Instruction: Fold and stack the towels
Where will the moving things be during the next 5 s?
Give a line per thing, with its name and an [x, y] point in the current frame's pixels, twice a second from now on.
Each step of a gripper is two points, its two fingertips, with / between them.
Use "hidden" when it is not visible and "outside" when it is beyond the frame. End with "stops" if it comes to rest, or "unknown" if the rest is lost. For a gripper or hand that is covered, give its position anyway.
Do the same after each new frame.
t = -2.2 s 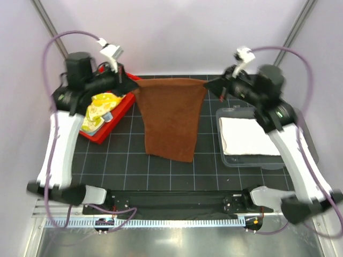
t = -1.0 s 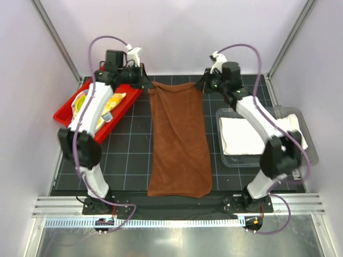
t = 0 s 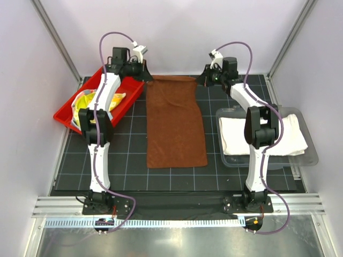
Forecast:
brown towel: [175, 123] [176, 130] [176, 134] [176, 139] [176, 141] [177, 142] stops
robot's left gripper: [153, 79]/[153, 79] [153, 100]/[153, 100] [154, 115]/[154, 115] [152, 129]/[152, 129] [152, 142]/[152, 142] [150, 148]/[152, 149] [144, 157]/[150, 158] [149, 158]/[155, 157] [153, 160]/[160, 160] [151, 162]/[158, 162] [152, 165]/[158, 165]
robot's right gripper: [196, 81]/[196, 81] [201, 94]/[201, 94] [204, 115]/[204, 115] [208, 122]/[208, 122] [208, 139]/[208, 139] [207, 148]/[207, 148] [207, 160]/[207, 160] stops

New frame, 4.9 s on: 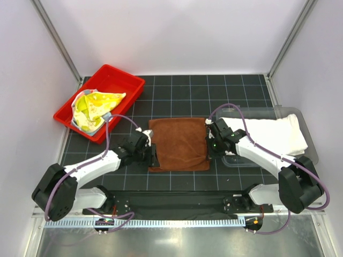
robot's left gripper: [153, 165]/[159, 165] [150, 164]/[156, 164] [152, 165]/[158, 165] [155, 166]/[160, 165] [156, 165]/[161, 165] [154, 165]/[154, 165] [148, 169]/[148, 169] [149, 170]/[149, 170] [148, 172]/[148, 172] [142, 170]/[150, 169] [156, 131]/[160, 131]
robot's right gripper: [207, 159]/[207, 159] [207, 158]/[207, 158] [207, 158]/[207, 158] [207, 158]/[207, 158] [207, 158]/[207, 158] [208, 158]/[208, 158] [206, 161]/[207, 161] [204, 165]/[208, 164] [203, 169]/[206, 169] [202, 175]/[205, 175] [191, 141]/[196, 140]

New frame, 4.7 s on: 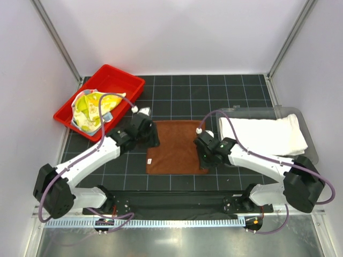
brown towel: [177, 147] [177, 147] [177, 147] [177, 147] [177, 147] [177, 147] [177, 147] [177, 146] [176, 141] [175, 136] [176, 135]
robot's left gripper: [151, 143]/[159, 143] [156, 126]/[159, 126] [152, 126]/[156, 126] [152, 117]/[157, 120] [153, 118]/[157, 121] [152, 120]/[155, 122] [151, 122]/[152, 123] [150, 122]/[150, 122] [148, 118]/[148, 118] [146, 110]/[146, 110] [147, 112]/[147, 112]
robot's right gripper: [201, 168]/[204, 167] [193, 127]/[196, 126] [198, 126]/[201, 125] [196, 125]/[200, 121] [198, 124]/[202, 119] [201, 124]/[204, 120] [203, 124]/[205, 121] [203, 122]/[203, 122] [202, 115]/[202, 115] [202, 109]/[202, 109] [206, 107]/[206, 107]

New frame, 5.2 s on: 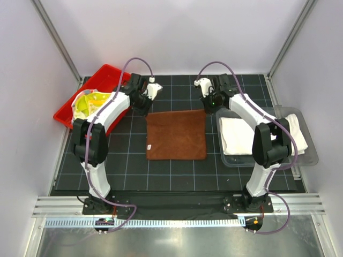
brown towel: [176, 135] [175, 139] [176, 141] [176, 144] [176, 146] [176, 147] [176, 147] [176, 147] [176, 147] [175, 147] [169, 148]
robot's left gripper: [147, 115]/[147, 115] [144, 120]/[144, 120] [147, 127]/[147, 127] [147, 140]/[147, 140] [148, 146]/[148, 146] [147, 151]/[148, 151] [147, 143]/[151, 146] [147, 148]/[152, 149] [141, 146]/[151, 146] [147, 149]/[150, 149] [140, 151]/[140, 151]
robot's right gripper: [206, 111]/[206, 111] [205, 118]/[205, 118] [207, 128]/[207, 128] [209, 137]/[209, 137] [208, 142]/[208, 142] [205, 150]/[207, 149] [200, 147]/[205, 146] [204, 155]/[208, 154] [198, 142]/[206, 141] [199, 138]/[207, 137] [191, 146]/[203, 146]

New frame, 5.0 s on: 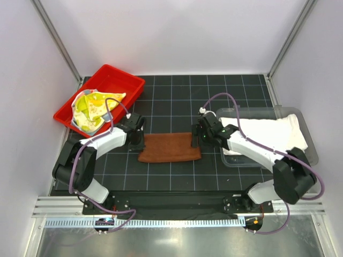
brown towel: [169, 148] [164, 149] [163, 149] [167, 150] [180, 146] [201, 143] [225, 135] [239, 135] [247, 135] [253, 137] [257, 139]
robot's left gripper: [141, 150]/[141, 150] [136, 152]/[136, 152] [136, 152]/[136, 152] [128, 147]/[136, 147] [118, 130]/[128, 128] [115, 130]/[126, 129] [117, 130]/[129, 128] [117, 129]/[129, 128] [118, 124]/[131, 124] [121, 121]/[133, 121] [123, 120]/[135, 120]
robot's right gripper: [192, 145]/[204, 145] [186, 148]/[197, 149] [185, 148]/[190, 148] [190, 149]/[190, 149] [200, 136]/[200, 136] [217, 132]/[218, 132] [246, 126]/[246, 126] [263, 125]/[263, 125] [276, 125]/[276, 125] [276, 124]/[276, 124] [274, 122]/[287, 125]

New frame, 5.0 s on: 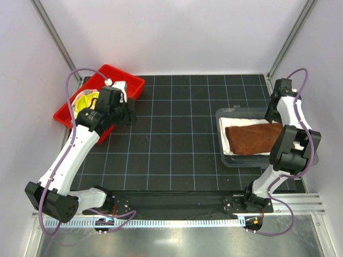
yellow patterned towel: [95, 109] [95, 109] [95, 109] [94, 109] [90, 108] [127, 97] [162, 136] [161, 145] [159, 145] [157, 146] [155, 145]
robot's left gripper: [123, 119]/[136, 119] [125, 111]/[138, 110] [79, 106]/[91, 100] [97, 115]/[97, 115] [86, 86]/[86, 86] [123, 62]/[123, 62] [142, 113]/[142, 113] [139, 138]/[140, 138] [137, 141]/[137, 141] [137, 141]/[137, 141] [134, 127]/[141, 124]
robot's right gripper: [272, 123]/[283, 126] [265, 136]/[273, 141] [223, 98]/[241, 103] [212, 93]/[230, 97] [208, 95]/[226, 98] [177, 105]/[192, 101] [166, 131]/[180, 123] [172, 145]/[180, 141] [170, 158]/[177, 156] [174, 156]/[174, 156] [173, 152]/[176, 151]

